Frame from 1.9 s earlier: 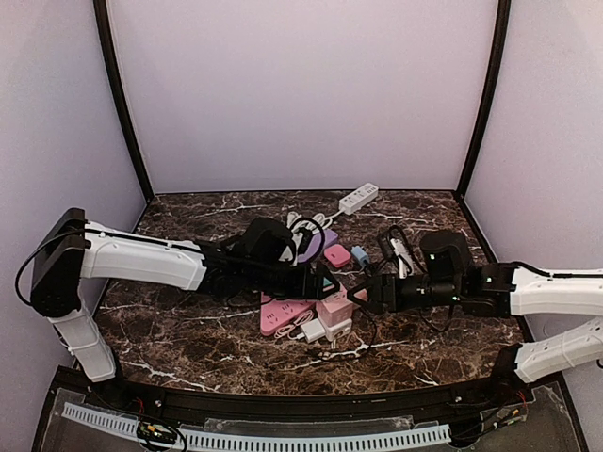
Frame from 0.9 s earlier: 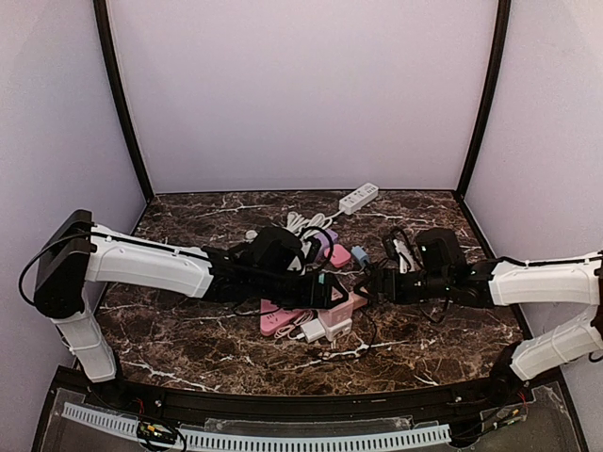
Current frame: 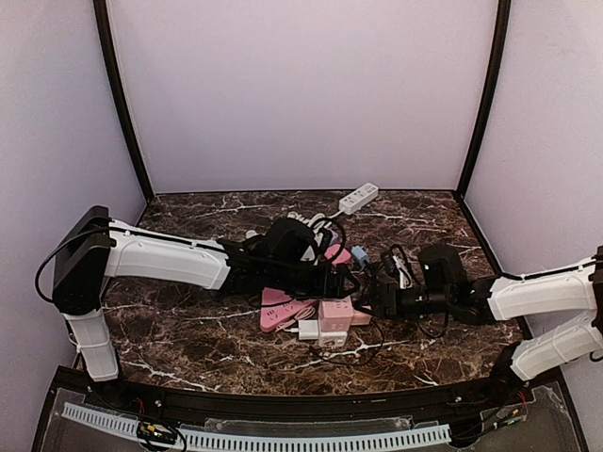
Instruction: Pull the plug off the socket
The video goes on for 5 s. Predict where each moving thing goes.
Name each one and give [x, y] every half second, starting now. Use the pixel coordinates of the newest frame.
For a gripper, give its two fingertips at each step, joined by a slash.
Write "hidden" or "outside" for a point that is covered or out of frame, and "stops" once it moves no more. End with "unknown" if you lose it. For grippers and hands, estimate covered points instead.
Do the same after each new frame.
pink cube socket: [335, 315] [330, 322] [328, 325] [328, 325] [324, 333] [316, 331] [314, 329] stops
small pink plug: [361, 315] [355, 328] [353, 333] [353, 333] [346, 345] [336, 343] [332, 340] stops
teal plug with black cable: hidden [336, 300] [336, 300] [336, 300] [335, 313] hidden hidden hidden hidden [340, 316] [340, 316]
white socket adapter: [332, 336] [327, 346] [325, 350] [325, 350] [319, 357] [309, 353] [306, 350] stops
white charger plug: [308, 330] [304, 336] [302, 338] [302, 338] [298, 341] [291, 337] [288, 334] hidden hidden hidden hidden
robot's left gripper: [329, 290]/[359, 287] [309, 277]/[342, 279] [281, 287]/[314, 290] [282, 289]/[315, 292] [282, 297]/[314, 300] [283, 305]/[316, 311] [290, 313]/[323, 322] [296, 318]/[325, 327] [300, 317]/[323, 325] stops
robot's right gripper: [355, 307]/[365, 310] [356, 330]/[366, 329] [359, 328]/[373, 310] [348, 351]/[357, 333] [339, 356]/[346, 343] [328, 350]/[335, 342] [324, 343]/[331, 336] [324, 343]/[331, 336] stops

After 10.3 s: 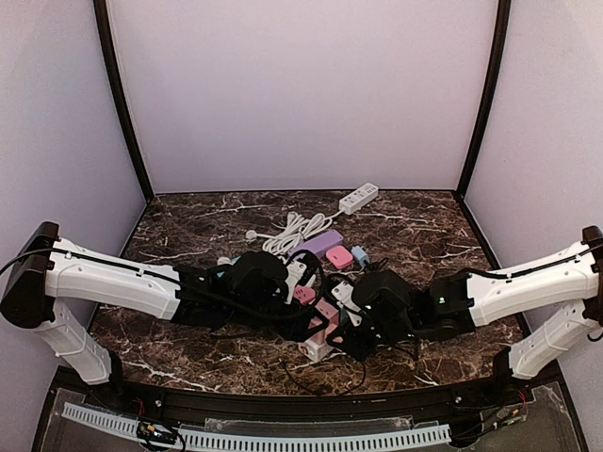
pink cube socket: [320, 321] [320, 321] [320, 321] [318, 322] [315, 324] [312, 329] [312, 329] [311, 330] [311, 331] [312, 330] [316, 320]
small pink plug: [335, 334] [335, 335] [334, 336] [339, 327] [353, 307] [383, 275] [379, 280] [382, 281] [387, 279] [390, 276] hidden
teal plug with black cable: [343, 316] [343, 317] [342, 317] [339, 312] [334, 307] [335, 318] [336, 322] [336, 323] [336, 323] [337, 322] [342, 312]
robot's left gripper: [303, 314]/[323, 324] [303, 314]/[323, 324] [301, 315]/[320, 324] [299, 315]/[318, 325] [296, 316]/[314, 327] [298, 319]/[311, 336] [301, 321]/[312, 340] [293, 318]/[313, 348] [301, 307]/[321, 338] [300, 321]/[314, 345] [306, 321]/[315, 340]
robot's right gripper: [329, 339]/[337, 332] [330, 340]/[338, 333] [329, 341]/[336, 334] [333, 339]/[340, 332] [344, 314]/[352, 309] [383, 273]/[391, 272] [371, 277]/[379, 277] [363, 272]/[388, 271] [376, 262]/[405, 260] [378, 280]/[401, 273] [374, 291]/[393, 294]

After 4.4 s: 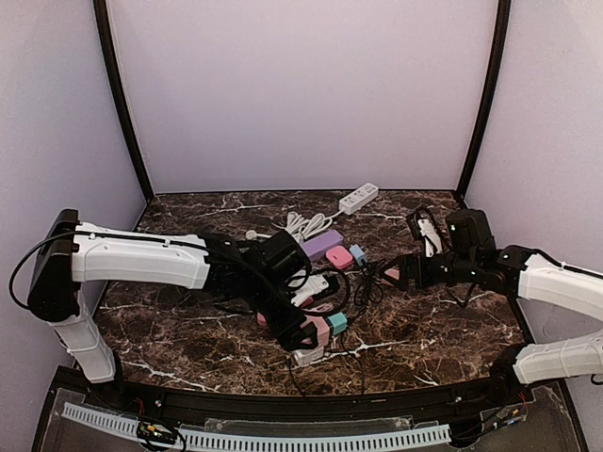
pink cube socket: [312, 331] [316, 321] [319, 311] [321, 306] [320, 304] [319, 302] [318, 301] [317, 301] [316, 301] [322, 298] [326, 292]
teal plug with black cable: [336, 323] [341, 314] [346, 304] [345, 299] [344, 296] [342, 293] [340, 291] [338, 291] [337, 290] [344, 285] [347, 280]
white socket adapter: [308, 354] [314, 345] [321, 335] [323, 332] [324, 330] [323, 329] [322, 327] [322, 327] [322, 326] [329, 322] [335, 316]
robot's left gripper: [299, 319]/[315, 346] [305, 322]/[314, 341] [316, 307]/[325, 326] [312, 301]/[323, 319] [311, 299]/[323, 317] [309, 298]/[321, 315] [309, 298]/[321, 315] [308, 296]/[320, 313] [305, 295]/[318, 310] [312, 291]/[324, 307] [315, 287]/[327, 305]
robot's right gripper: [380, 273]/[405, 267] [375, 292]/[395, 293] [359, 284]/[379, 297] [337, 285]/[358, 300] [335, 279]/[351, 294] [332, 280]/[347, 296] [335, 283]/[345, 294] [335, 281]/[343, 291] [336, 279]/[342, 291] [343, 274]/[351, 285] [346, 269]/[356, 279]

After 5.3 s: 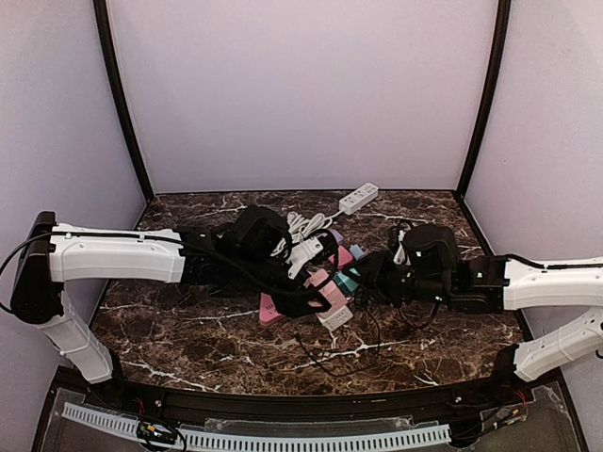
teal plug with black cable: [347, 281] [350, 284] [351, 280] [351, 279] [350, 281] [354, 285] [361, 284] stops
robot's left gripper: [317, 289]/[328, 307] [318, 291]/[329, 306] [319, 286]/[329, 305] [316, 282]/[326, 303] [315, 286]/[326, 305] [319, 286]/[329, 305] [325, 286]/[335, 305] [322, 287]/[333, 305] [321, 288]/[331, 306] [329, 285]/[339, 304] [327, 285]/[337, 304]
robot's right gripper: [346, 269]/[356, 279] [350, 272]/[358, 283] [352, 270]/[361, 281] [347, 264]/[358, 274] [350, 271]/[358, 282] [355, 274]/[362, 287] [361, 272]/[368, 285] [357, 272]/[366, 284] [356, 273]/[365, 285] [368, 270]/[375, 283] [364, 272]/[372, 285]

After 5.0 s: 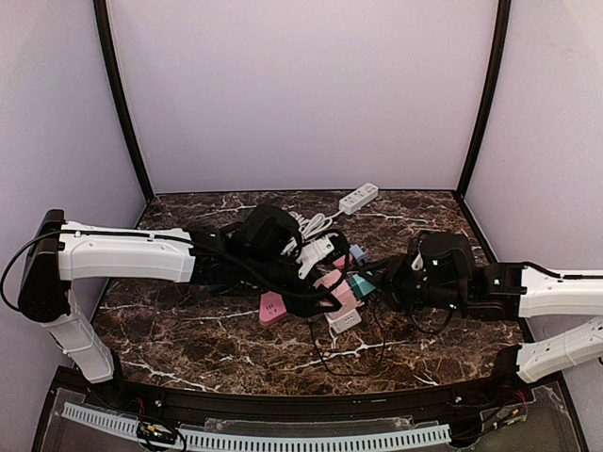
pink cube socket: [336, 294] [334, 294] [342, 293] [324, 297] [316, 300] [315, 302] [316, 304] [319, 305] [321, 307] [325, 313] [322, 314]
teal plug with black cable: [363, 283] [360, 285] [369, 283] [379, 279] [378, 266] [373, 269] [373, 272] [373, 271] [374, 269] [379, 270] [381, 269]
white socket adapter: [344, 319] [341, 320] [349, 317] [327, 321] [318, 324] [317, 326] [319, 328] [321, 329] [324, 330] [321, 337] [319, 337]
robot's left gripper: [326, 286]/[336, 304] [324, 286]/[334, 304] [331, 283]/[340, 301] [307, 291]/[318, 309] [308, 293]/[318, 312] [307, 294]/[316, 313] [305, 293]/[317, 309] [301, 294]/[320, 304] [308, 304]/[328, 315] [304, 306]/[337, 324] [280, 293]/[313, 304]
robot's right gripper: [364, 273]/[372, 285] [362, 274]/[370, 287] [371, 270]/[378, 283] [389, 268]/[396, 281] [372, 243]/[384, 251] [367, 262]/[381, 266] [361, 260]/[380, 264] [363, 247]/[393, 255] [373, 255]/[400, 259] [376, 262]/[401, 260] [346, 299]/[372, 284]

